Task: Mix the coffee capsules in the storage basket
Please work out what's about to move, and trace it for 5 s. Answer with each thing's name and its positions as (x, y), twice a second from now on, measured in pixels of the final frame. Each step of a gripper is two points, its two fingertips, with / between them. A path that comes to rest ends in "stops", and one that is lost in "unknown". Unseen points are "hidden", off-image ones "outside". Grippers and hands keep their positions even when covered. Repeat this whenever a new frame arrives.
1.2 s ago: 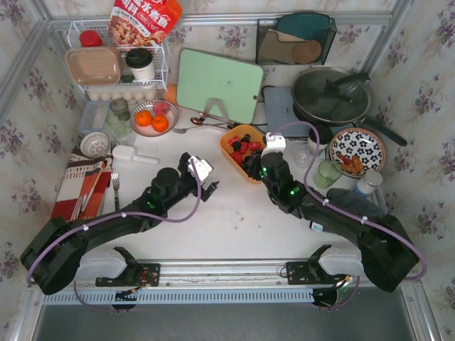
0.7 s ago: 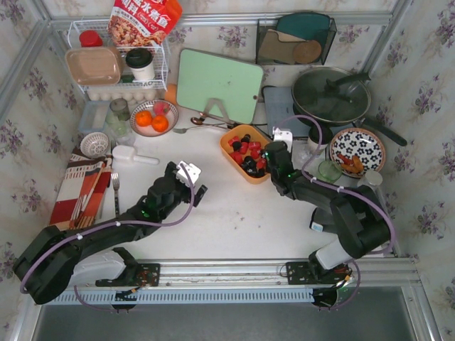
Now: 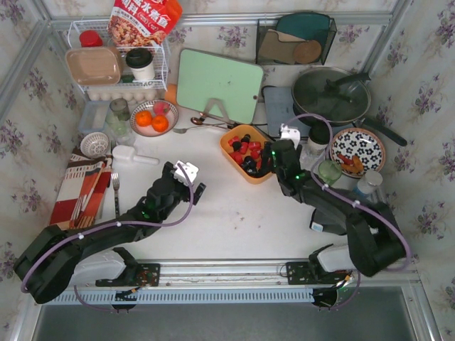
robot's left gripper: (181, 170)/(202, 183) (180, 169)/(202, 182) (181, 169)/(203, 183) (183, 171)/(203, 185) (182, 170)/(203, 184) (183, 170)/(203, 184) (183, 171)/(203, 185) (179, 172)/(200, 185) (141, 167)/(167, 170) (114, 183)/(139, 176) (122, 181)/(147, 177)
robot's right gripper: (266, 157)/(286, 159) (286, 164)/(311, 168) (298, 185)/(324, 190) (299, 181)/(325, 185) (294, 174)/(320, 173) (294, 165)/(320, 164) (288, 176)/(312, 173) (293, 157)/(317, 157) stops

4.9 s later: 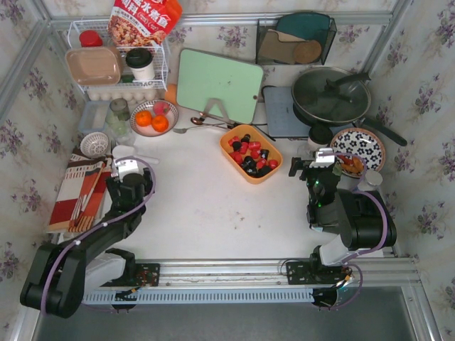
robot's left gripper: (119, 185)/(144, 180) (129, 169)/(154, 169) (124, 175)/(148, 174) (123, 169)/(147, 167) stops

